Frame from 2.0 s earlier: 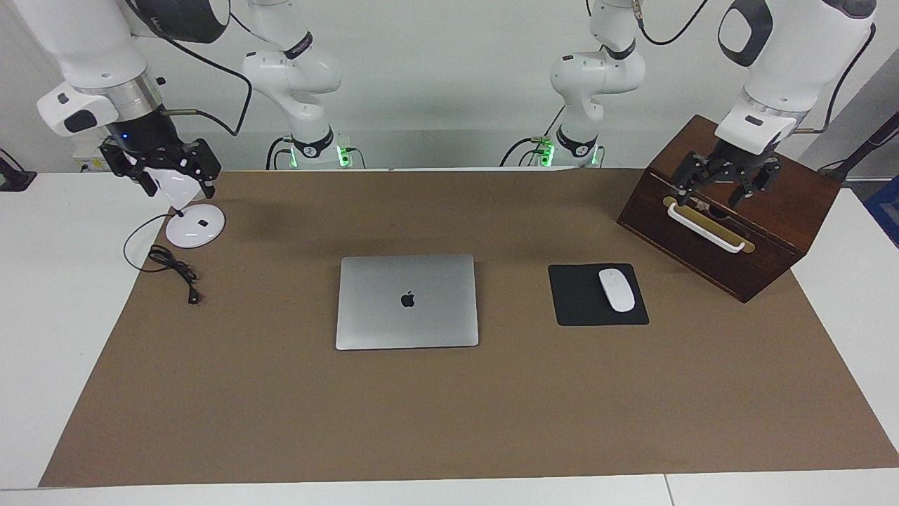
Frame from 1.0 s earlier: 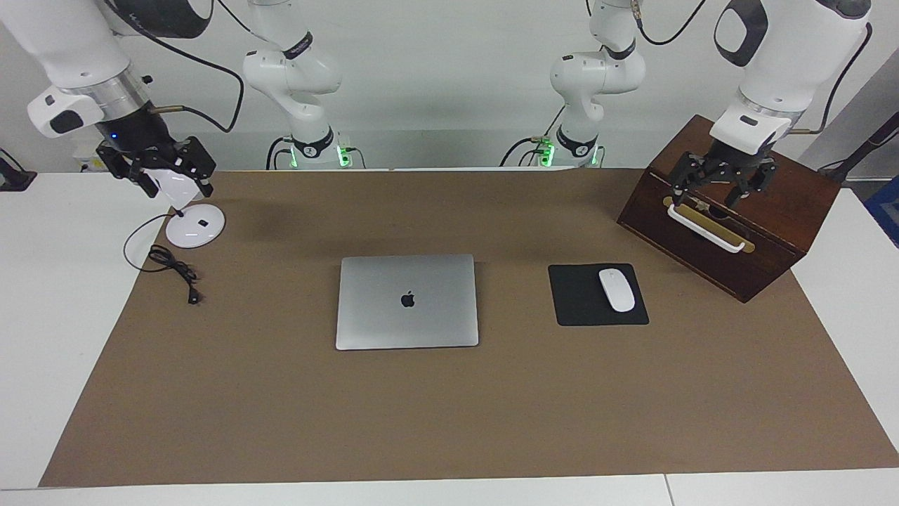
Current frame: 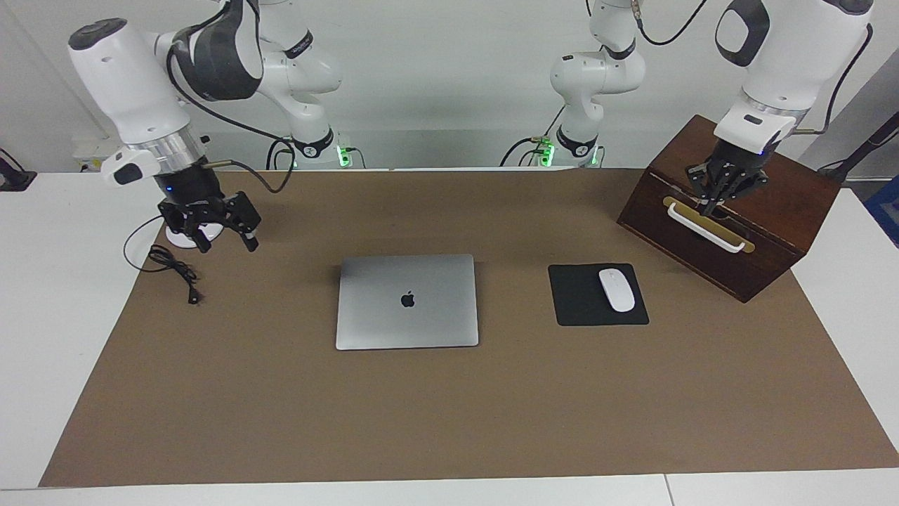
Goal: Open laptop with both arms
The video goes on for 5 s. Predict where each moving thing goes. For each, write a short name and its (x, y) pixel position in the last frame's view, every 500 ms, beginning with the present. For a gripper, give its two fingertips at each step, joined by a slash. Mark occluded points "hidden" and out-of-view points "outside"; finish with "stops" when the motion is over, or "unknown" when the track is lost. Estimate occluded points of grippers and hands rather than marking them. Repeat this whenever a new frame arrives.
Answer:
robot's left gripper: (704, 212)/(704, 212) (659, 232)/(660, 232) (605, 234)/(605, 234) (572, 234)/(572, 234) (550, 243)/(550, 243) (515, 258)/(515, 258) (491, 266)/(491, 267) (480, 271)/(481, 271) (474, 276)/(474, 276) (470, 277)/(470, 277) (467, 276)/(467, 276)
robot's right gripper: (208, 250)/(252, 249) (268, 265)/(299, 265) (304, 262)/(325, 264) (354, 254)/(371, 257) (374, 245)/(388, 252) (371, 244)/(385, 253) (370, 247)/(384, 257) stops

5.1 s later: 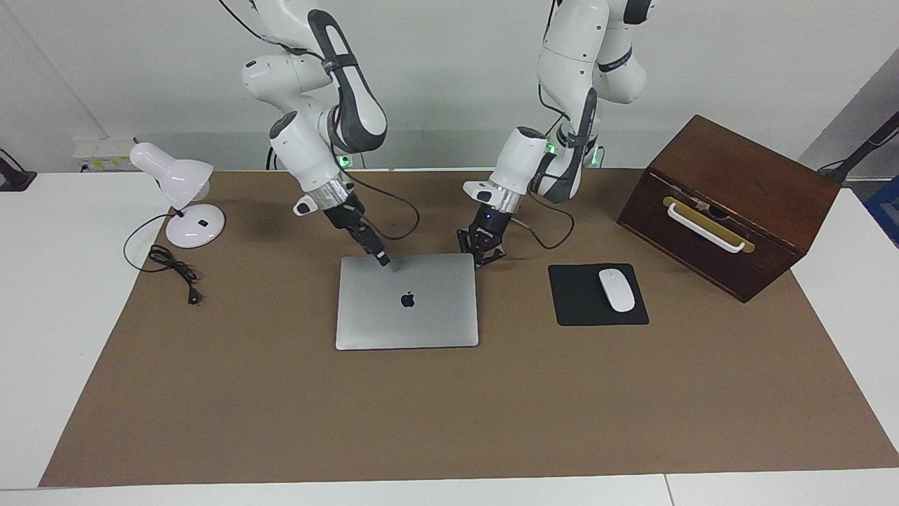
robot's right gripper: (371, 253)/(385, 264) (372, 254)/(386, 265) (372, 256)/(386, 267) (373, 257)/(387, 268) (374, 260)/(388, 272) (377, 263)/(390, 275) (381, 269)/(394, 280) (385, 273)/(399, 282) (388, 284)/(402, 292) (380, 300)/(392, 307) (366, 311)/(376, 319)

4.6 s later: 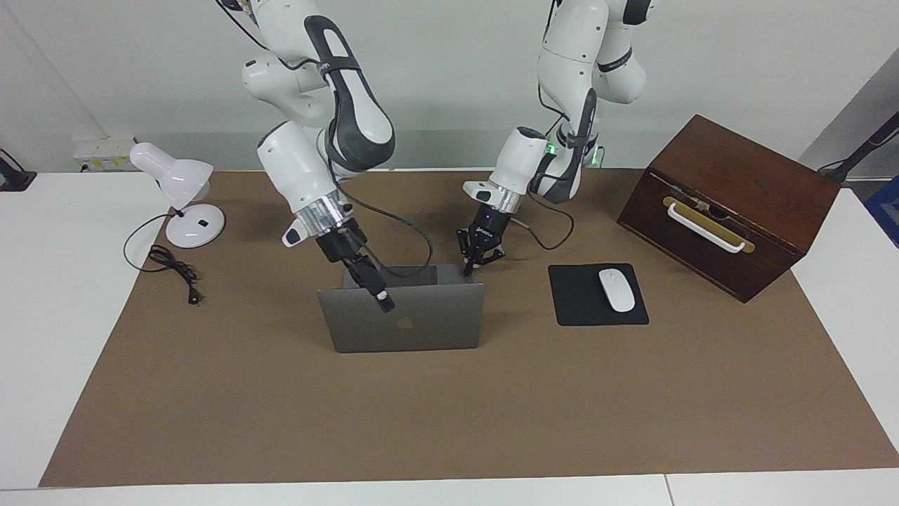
robot's left gripper: (466, 276)/(466, 276) (466, 276)/(466, 276) (466, 276)/(466, 276) (465, 277)/(466, 277) (480, 273)/(480, 273) (512, 270)/(512, 270) (563, 266)/(563, 266) (643, 239)/(643, 240) (650, 212)/(688, 218) (677, 197)/(725, 197) (684, 180)/(731, 178)
robot's right gripper: (377, 302)/(389, 309) (366, 312)/(376, 319) (401, 290)/(408, 297) (378, 253)/(380, 246) (254, 248)/(281, 223) (190, 206)/(244, 194) (208, 174)/(260, 173) (201, 181)/(248, 184) (180, 188)/(231, 190) (177, 181)/(229, 181) (180, 171)/(231, 172)

